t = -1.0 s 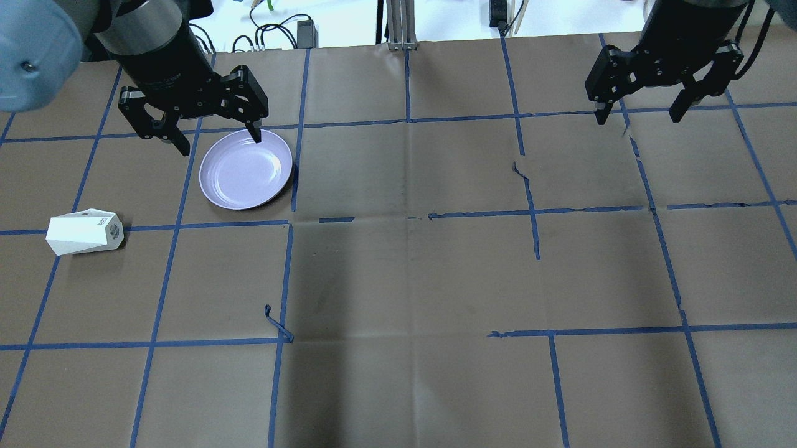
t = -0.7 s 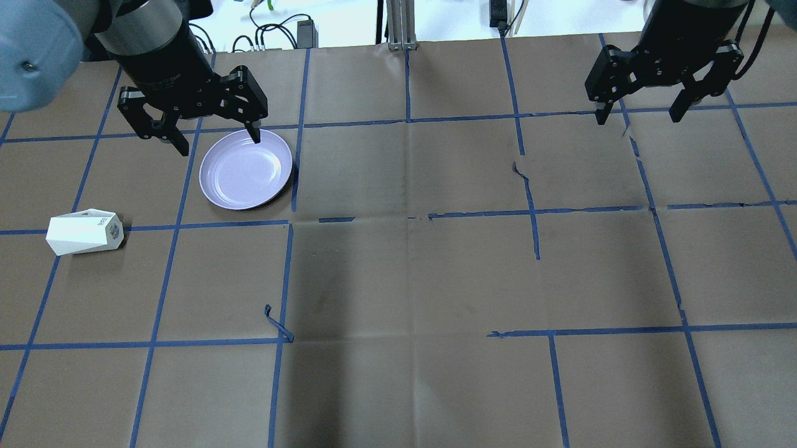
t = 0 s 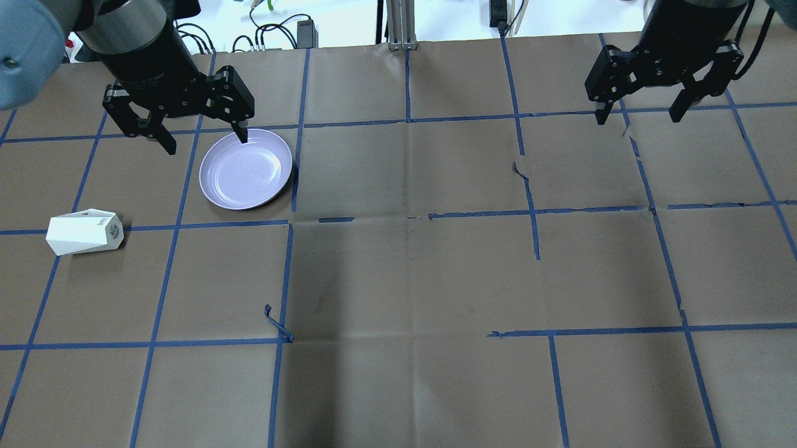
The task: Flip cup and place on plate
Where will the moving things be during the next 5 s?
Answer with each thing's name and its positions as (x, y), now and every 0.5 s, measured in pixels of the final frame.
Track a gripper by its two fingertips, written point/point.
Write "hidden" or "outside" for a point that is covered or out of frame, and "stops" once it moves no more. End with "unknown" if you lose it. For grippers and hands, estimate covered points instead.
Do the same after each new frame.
white faceted cup: (85, 231) (85, 231) (85, 231) (85, 231) (85, 231) (85, 231) (85, 231) (85, 231) (86, 228) (81, 223) (45, 198)
robot's left gripper: (175, 149)/(241, 138) (53, 141)/(115, 127) outside outside outside (30, 232)/(23, 216) (57, 235)/(43, 219) (71, 227)/(56, 210) (78, 219)/(66, 207) (73, 214)/(71, 212) (36, 185)/(35, 184)

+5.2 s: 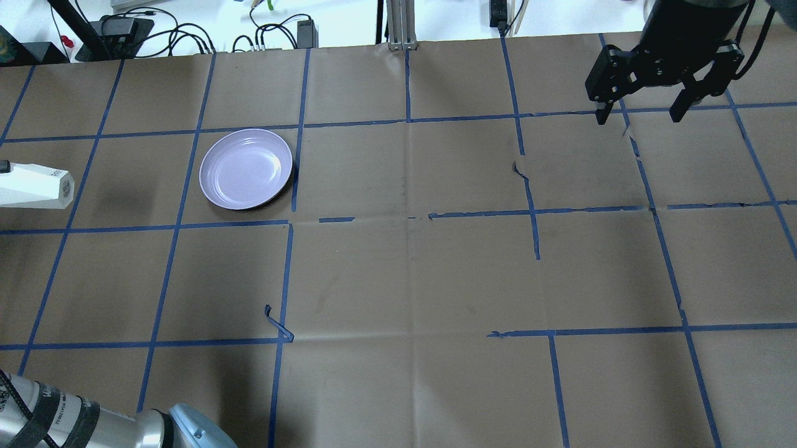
white faceted cup: (29, 187) (14, 157) (80, 114) (167, 106) (194, 125) (215, 146) (233, 164) stops
robot's left gripper: (13, 169)/(12, 167) outside (88, 93)/(90, 91) (191, 85)/(194, 85) (225, 122)/(227, 122) (247, 149)/(249, 149) (245, 154)/(248, 154) (232, 156)/(262, 152) (204, 143)/(253, 137) (204, 140)/(260, 133) (203, 152)/(265, 146)

